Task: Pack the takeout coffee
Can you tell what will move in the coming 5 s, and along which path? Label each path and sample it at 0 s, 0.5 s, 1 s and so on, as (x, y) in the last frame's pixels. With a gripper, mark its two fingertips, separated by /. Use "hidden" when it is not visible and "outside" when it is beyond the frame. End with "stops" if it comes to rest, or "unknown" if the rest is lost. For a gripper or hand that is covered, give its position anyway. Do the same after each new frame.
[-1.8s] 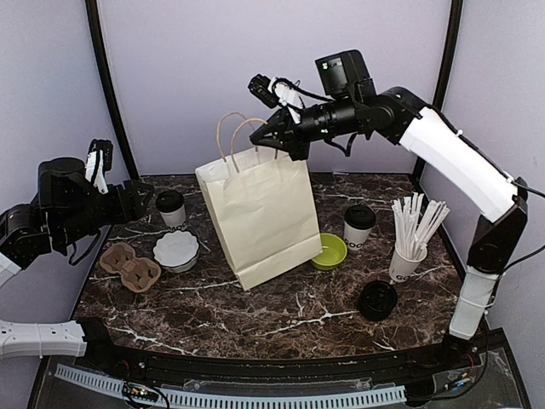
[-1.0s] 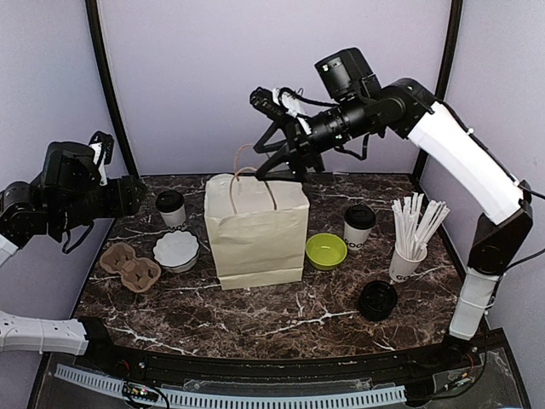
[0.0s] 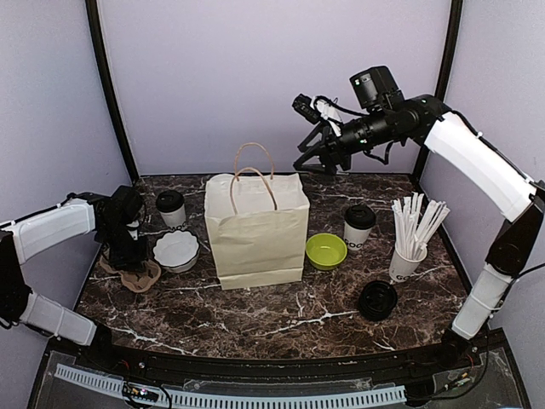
brown cardboard cup carrier: (130, 267) (130, 267) (130, 267) (132, 262) (134, 253) (136, 248) stops
robot's left gripper: (142, 270)/(144, 269) (122, 257)/(143, 248) (115, 245)/(117, 244) (122, 252)/(122, 251) (143, 230)/(147, 228) (127, 222)/(142, 217) (127, 252)/(141, 249) (129, 248)/(142, 246) (128, 243)/(142, 241) (130, 246)/(142, 244) (130, 247)/(141, 246)
robot's right gripper: (296, 166)/(301, 149) (296, 173)/(300, 156) (295, 180)/(299, 164) (299, 186)/(302, 169) (300, 190)/(304, 174) stops

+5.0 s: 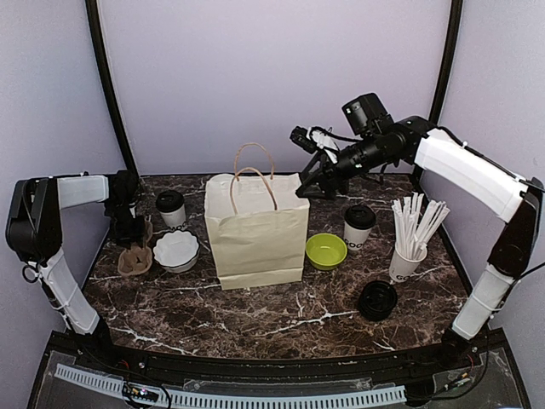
cream paper bag with handles: (256, 230) (256, 230) (256, 230) (257, 231) (256, 241) (255, 243) stops
brown cardboard cup carrier: (136, 248) (148, 196) (162, 147) (190, 128) (234, 164) (241, 179) (237, 189) (238, 203) (245, 218) (250, 231) (254, 244)
robot's left gripper: (131, 247)/(141, 246) (121, 211)/(132, 209) (155, 146)/(163, 145) (178, 124)/(181, 126) (224, 161)/(226, 170) (233, 179)/(236, 190) (222, 189)/(225, 201) (230, 207)/(232, 219) (236, 223)/(238, 237) (247, 235)/(249, 248) (247, 234)/(249, 248)
robot's right gripper: (298, 194)/(302, 178) (300, 178)/(305, 160) (265, 175)/(270, 158) (259, 178)/(259, 178) (263, 188)/(263, 188) (263, 189)/(262, 189) (264, 194)/(264, 193) (265, 190)/(264, 190) (265, 184)/(265, 184) stops

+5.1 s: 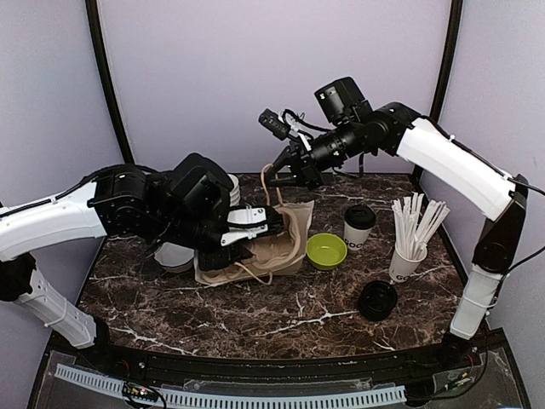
cream paper bag with handles: (253, 244) (249, 243) (243, 239) (241, 237) (241, 240) (236, 242) (237, 262) (234, 276) (226, 281) (225, 280) (230, 276)
brown cardboard cup carrier: (255, 248) (253, 249) (246, 242) (242, 238) (240, 240) (236, 240) (235, 240) (226, 260) (218, 272) hidden hidden
robot's left gripper: (247, 241)/(249, 255) (246, 237)/(248, 251) (235, 229)/(239, 242) (238, 222)/(242, 234) (242, 225)/(246, 237) (238, 224)/(242, 236) (232, 225)/(236, 238) (226, 248)/(230, 260) (222, 268)/(226, 278) (226, 281)/(231, 291) (229, 293)/(234, 302)
robot's right gripper: (263, 183)/(263, 183) (259, 177)/(260, 177) (259, 180)/(260, 177) (312, 190)/(307, 171) (282, 279)/(271, 248) (262, 258)/(262, 258) (268, 263)/(268, 263) (249, 254)/(249, 253) (247, 256)/(246, 254) (251, 262)/(241, 235) (261, 232)/(251, 201)

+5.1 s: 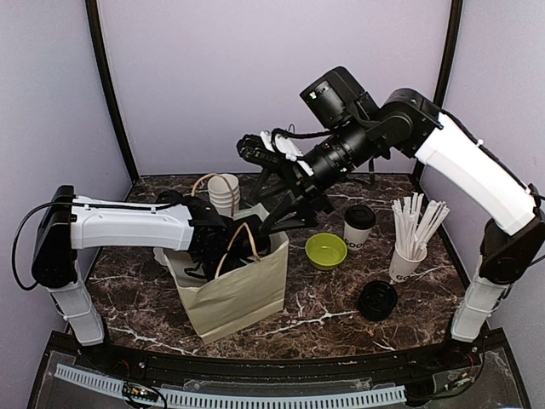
cream paper bag with handles: (231, 275) (234, 275) (231, 275) (233, 271) (233, 271) (235, 260) (239, 237) (247, 251) (268, 284) stops
robot's left gripper: (230, 295)/(235, 304) (231, 289)/(240, 306) (241, 239)/(253, 262) (246, 185)/(261, 206) (193, 161)/(218, 183) (210, 183)/(213, 185) (232, 121)/(232, 122) (229, 138)/(241, 148) (207, 150)/(228, 168) (206, 191)/(228, 216) (243, 197)/(256, 209)
robot's right gripper: (262, 232)/(252, 201) (262, 232)/(252, 201) (274, 216)/(263, 185) (287, 224)/(272, 193) (268, 258)/(254, 228) (244, 244)/(244, 244) (239, 173)/(239, 173) (243, 184)/(243, 183) (273, 223)/(263, 190) (299, 229)/(281, 194) (317, 202)/(307, 171)

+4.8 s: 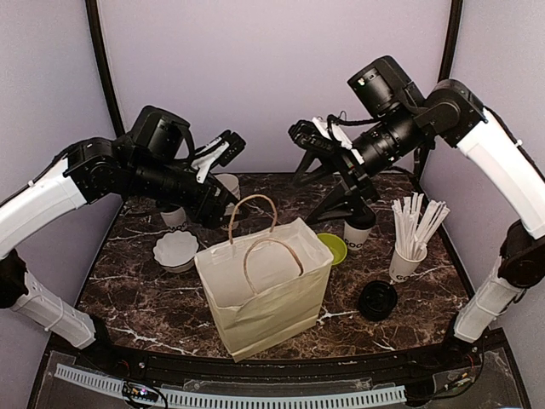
cream paper bag with handles: (265, 286) (265, 286) (265, 285) (262, 276) (256, 273) (256, 285) (254, 296) (235, 298) (222, 300) stops
brown cardboard cup carrier: hidden hidden hidden (255, 288) (242, 265) hidden hidden hidden hidden hidden hidden
robot's left gripper: (231, 198)/(248, 215) (217, 171)/(235, 185) (240, 207)/(250, 222) (252, 188)/(252, 189) (264, 257)/(264, 258) (261, 249)/(261, 250) (233, 210)/(233, 211) (221, 205)/(232, 220) (220, 206)/(234, 225) stops
robot's right gripper: (308, 220)/(292, 186) (318, 201)/(309, 172) (316, 195)/(308, 168) (319, 178)/(318, 158) (321, 175)/(321, 158) (321, 177)/(323, 160) (335, 188)/(346, 168) (348, 206)/(358, 187) (353, 218)/(362, 199) (357, 222)/(365, 205) (356, 221)/(364, 203)

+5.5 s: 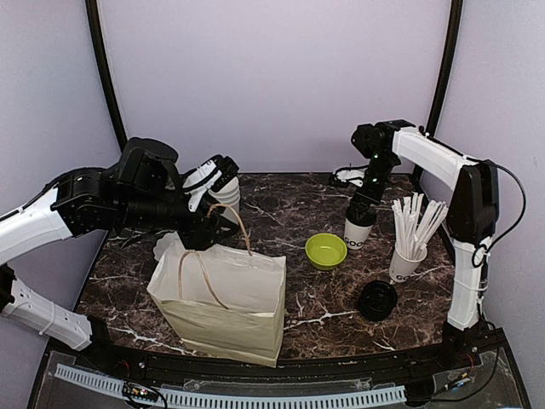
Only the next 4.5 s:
cream paper bag with handles: (222, 300) (222, 300) (222, 300) (222, 300) (222, 300) (224, 278) (227, 244) (231, 243) (230, 246) (228, 252)
brown cardboard cup carrier: hidden hidden hidden hidden hidden hidden (238, 252) (223, 260) stops
white coffee cup with black lid: (359, 225) (359, 226) (359, 227) (359, 227) (358, 225) (350, 204) (338, 168) (325, 158) (295, 199) (264, 241)
robot's left gripper: (223, 210)/(237, 229) (224, 210)/(237, 229) (224, 212)/(237, 231) (224, 212)/(237, 232) (228, 215)/(239, 232) (244, 205)/(245, 205) (232, 176)/(232, 177) (248, 197)/(248, 198) (242, 189)/(242, 189) (242, 191)/(243, 192)
robot's right gripper: (357, 222)/(365, 203) (357, 220)/(366, 200) (356, 223)/(364, 205) (356, 223)/(364, 206) (357, 222)/(364, 206) (349, 201)/(357, 184) (345, 170)/(352, 150) (362, 144)/(360, 116) (321, 195)/(313, 161) (285, 247)/(274, 211)

